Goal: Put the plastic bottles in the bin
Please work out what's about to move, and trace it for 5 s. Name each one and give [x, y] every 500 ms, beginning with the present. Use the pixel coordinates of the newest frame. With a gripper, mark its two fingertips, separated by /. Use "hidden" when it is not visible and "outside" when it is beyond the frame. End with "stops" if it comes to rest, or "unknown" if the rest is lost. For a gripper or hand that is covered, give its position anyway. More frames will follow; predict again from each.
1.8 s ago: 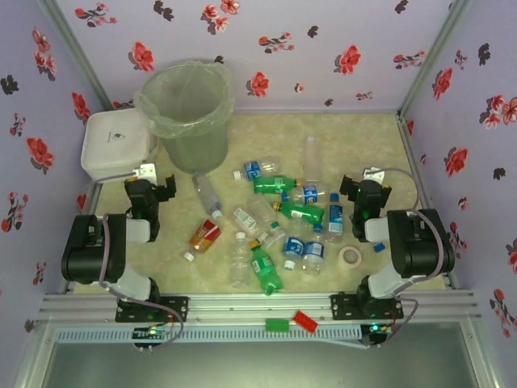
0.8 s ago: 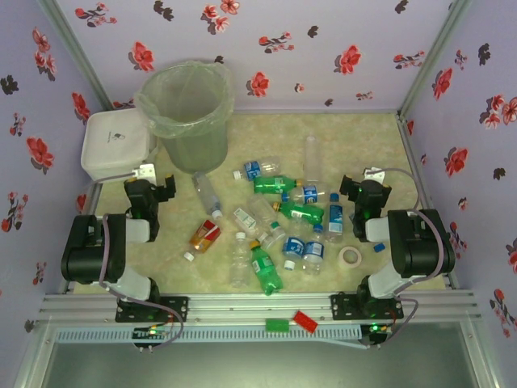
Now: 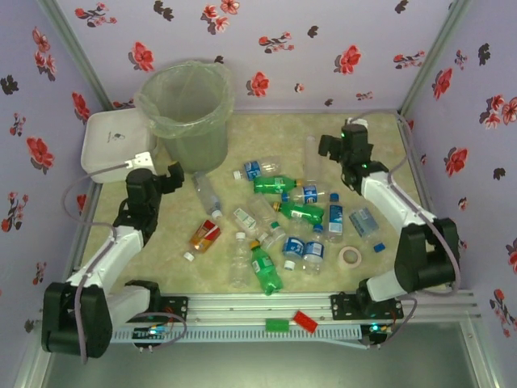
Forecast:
clear square bottle with white cap: [312, 158] [312, 158] [312, 157] [311, 152] [307, 141] [292, 148] [290, 148] [273, 145] [233, 89] [196, 54] [189, 74]
robot's left gripper: [145, 171]/[173, 163] [165, 182]/[187, 169] [182, 190]/[203, 179] [206, 176]/[228, 171] [249, 166]/[270, 171] [281, 175]/[300, 183] [287, 174]/[299, 179] [272, 176]/[284, 180] [234, 122]/[252, 128] [178, 75]/[197, 79] [174, 97]/[191, 101]
robot's right gripper: [329, 141]/[358, 147] [305, 146]/[329, 150] [301, 153]/[319, 157] [307, 145]/[321, 147] [302, 129]/[314, 133] [288, 137]/[298, 140] [283, 140]/[293, 143] [285, 139]/[307, 144] [312, 157]/[340, 164] [318, 164]/[349, 171] [319, 171]/[349, 178]

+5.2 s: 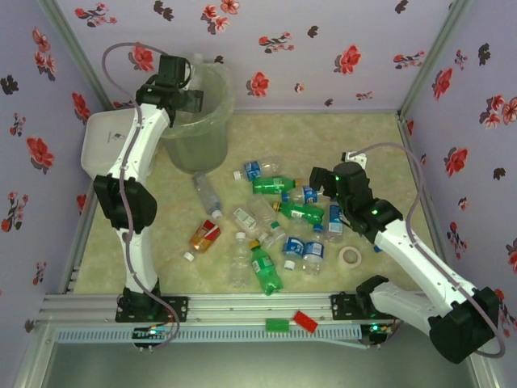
clear square bottle with white cap: [191, 87] [199, 116] stops
clear bottle with pale blue label: [366, 229] [366, 229] [366, 229] [366, 229] [366, 228] [363, 227] [358, 221] [347, 206] [319, 192] [298, 184] [276, 176]
robot's left gripper: [169, 96]/[194, 100] [165, 89]/[197, 94] [201, 107]/[234, 117] [232, 155]/[260, 160] [237, 183]/[262, 185] [239, 183]/[263, 183] [242, 191]/[263, 188] [245, 190]/[267, 186] [242, 179]/[264, 177] [240, 168]/[260, 171] [265, 176]/[284, 183]
robot's right gripper: [320, 171]/[350, 178] [323, 175]/[354, 181] [348, 188]/[379, 197] [353, 204]/[380, 212] [351, 210]/[378, 218] [351, 208]/[373, 216] [351, 208]/[366, 214] [353, 176]/[368, 182] [308, 161]/[321, 166] [281, 145]/[292, 151] [266, 145]/[277, 150]

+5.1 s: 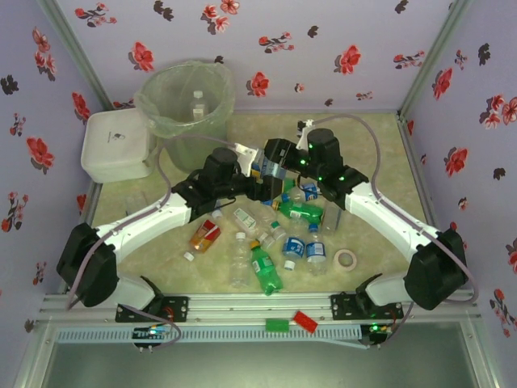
clear bottle with pale blue label: [271, 175] [238, 145] [205, 115] [181, 97] [184, 115] [187, 133] [187, 143] stops
robot's left gripper: [264, 176]/[283, 182] [267, 173]/[280, 178] [236, 149]/[251, 152] [164, 88]/[181, 86] [166, 83]/[184, 80] [161, 89]/[189, 83] [151, 93]/[181, 86] [165, 177]/[193, 170] [182, 221]/[209, 217] [190, 234]/[216, 234] [193, 239]/[212, 241]
robot's right gripper: [265, 146]/[276, 151] [262, 143]/[278, 149] [290, 129]/[316, 137] [304, 147]/[331, 156] [298, 155]/[325, 162] [301, 156]/[329, 164] [295, 162]/[324, 165] [293, 169]/[322, 171] [290, 182]/[317, 185] stops

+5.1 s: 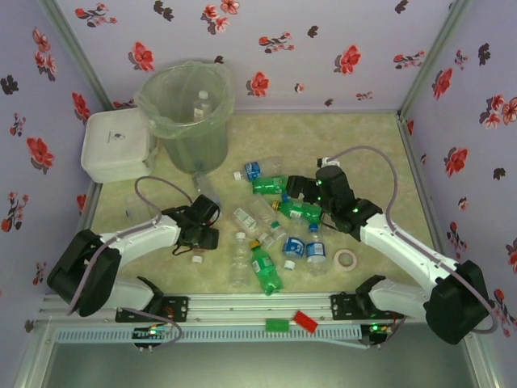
clear square bottle with white cap: [201, 118] [201, 118] [201, 118] [201, 118] [201, 118] [199, 121] [194, 128] stops
bottle with red and gold label: [201, 238] [197, 223] [199, 153] [198, 82] [191, 78] [195, 110] [195, 137] hidden hidden hidden hidden
square blue-capped bottle with red flower label: [332, 213] [332, 213] [332, 213] [332, 213] [332, 213] [332, 213] [332, 213] [332, 213] [332, 213] [332, 205] [331, 198]
robot's left gripper: [193, 239]/[212, 240] [189, 224]/[206, 225] [193, 153]/[211, 154] [190, 77]/[210, 80] [179, 76]/[197, 78] [179, 86]/[204, 88] [179, 78]/[208, 80] [230, 132]/[259, 143] [254, 178]/[279, 184] [257, 184]/[282, 187] [257, 184]/[282, 188]
robot's right gripper: [293, 180]/[321, 184] [293, 181]/[321, 185] [292, 182]/[319, 185] [292, 183]/[318, 187] [293, 186]/[320, 189] [294, 190]/[321, 193] [298, 193]/[326, 196] [327, 195]/[351, 202] [326, 200]/[346, 209] [329, 208]/[346, 217] [333, 206]/[345, 213]

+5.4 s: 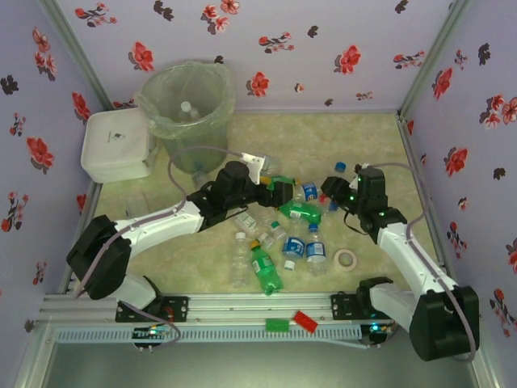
square blue-capped bottle with red flower label: [331, 191] [305, 175] [296, 175] [293, 175] [270, 158] [241, 136] [209, 111] [187, 105] [196, 140] [198, 146] [198, 146]
robot's left gripper: [271, 181]/[293, 187] [287, 189]/[305, 199] [291, 189]/[306, 197] [293, 190]/[303, 195] [274, 177]/[285, 182] [217, 111]/[232, 114] [189, 90]/[204, 90] [186, 103]/[205, 103] [181, 101]/[208, 101] [209, 152]/[232, 151] [242, 181]/[263, 179]
robot's right gripper: [325, 184]/[334, 191] [297, 169]/[304, 175] [289, 170]/[296, 175] [286, 167]/[299, 176] [296, 159]/[318, 169] [295, 175]/[319, 184] [297, 177]/[321, 187] [299, 179]/[323, 189] [298, 183]/[323, 192] [303, 192]/[329, 202] [310, 183]/[330, 199]

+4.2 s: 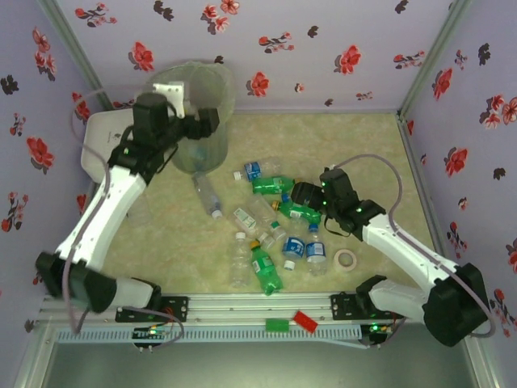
round bottle with blue label and blue cap: [305, 192] [305, 192] [306, 193] [306, 195] [304, 190] [306, 178] [302, 179] [296, 178] [290, 176] [276, 165] [227, 121]
robot's left gripper: [187, 110]/[214, 110] [230, 172]/[252, 171] [243, 181]/[264, 178] [243, 182]/[264, 180] [243, 182]/[264, 180] [248, 177]/[269, 180] [276, 181]/[293, 188] [286, 186]/[301, 193] [289, 188]/[298, 192] [272, 173]/[282, 176] [225, 106]/[238, 109]
robot's right gripper: [298, 191]/[324, 199] [311, 187]/[334, 200] [309, 180]/[328, 196] [314, 183]/[325, 196] [313, 180]/[323, 193] [315, 156]/[327, 167] [306, 159]/[319, 166] [297, 162]/[310, 168] [295, 162]/[308, 167] [306, 151]/[330, 161] [309, 164]/[334, 174]

